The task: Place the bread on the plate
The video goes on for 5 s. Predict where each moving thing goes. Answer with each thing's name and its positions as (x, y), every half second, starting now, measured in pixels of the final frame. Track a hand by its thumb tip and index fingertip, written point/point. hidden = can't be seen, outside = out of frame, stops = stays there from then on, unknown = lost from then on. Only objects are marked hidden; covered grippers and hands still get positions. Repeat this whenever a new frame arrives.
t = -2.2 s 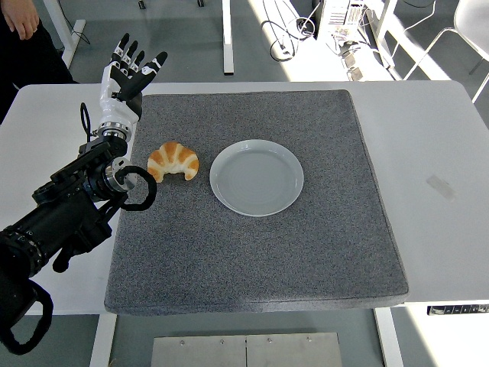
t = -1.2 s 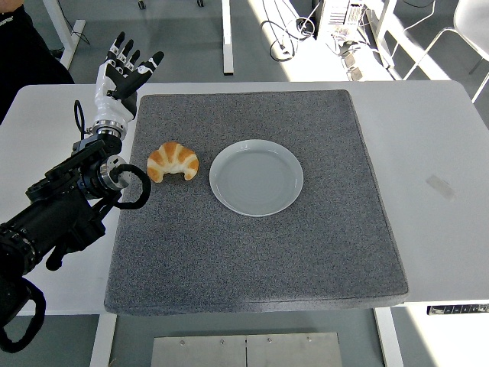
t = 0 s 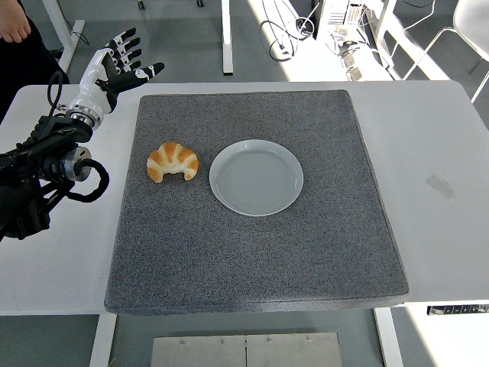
right hand (black and white robot hand): (163, 65)/(135, 29) (165, 80)/(143, 36) (172, 109)/(160, 61) (173, 130)/(170, 81) (164, 145)/(169, 96) (160, 158)/(169, 111) (163, 167)/(175, 122) (168, 171)/(181, 129) (170, 172)/(182, 139) (169, 169)/(181, 144) (168, 164)/(178, 145)

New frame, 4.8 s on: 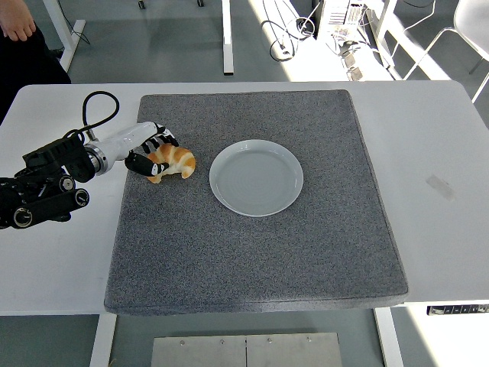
croissant: (170, 161) (169, 160) (173, 137) (201, 122) (224, 129) (248, 147) (251, 161) (253, 170) stops
right hand (black and white robot hand): (168, 165)/(178, 145) (167, 162)/(177, 144) (171, 139)/(180, 120) (199, 124)/(209, 105) (221, 132)/(233, 114) (245, 149)/(258, 131) (248, 162)/(261, 146) (251, 171)/(264, 155) (250, 173)/(267, 145) (250, 150)/(264, 113) (230, 99)/(228, 57)
hand (human hand) on the left: (33, 23)/(34, 32) (34, 22)/(34, 31) (34, 23)/(34, 32) (34, 23)/(34, 32) (31, 24)/(33, 34) (33, 24)/(33, 33) (29, 24)/(30, 34) (29, 23)/(30, 32) (24, 26)/(25, 35) (23, 27)/(24, 36) (29, 24)/(30, 33)

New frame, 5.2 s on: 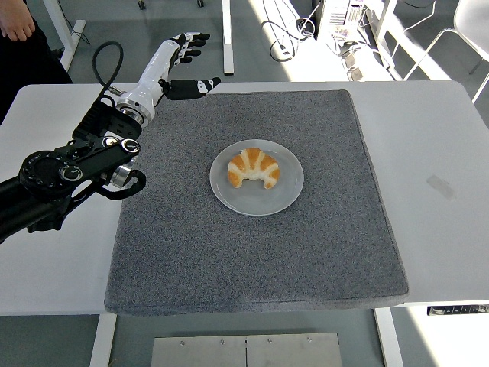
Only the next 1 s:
right hand (black and white robot hand): (219, 80)/(209, 36) (192, 54)/(168, 22) (146, 77)/(125, 59)
hand (human hand) on the left: (32, 22)/(33, 31) (40, 23)/(38, 33) (42, 24)/(39, 34)

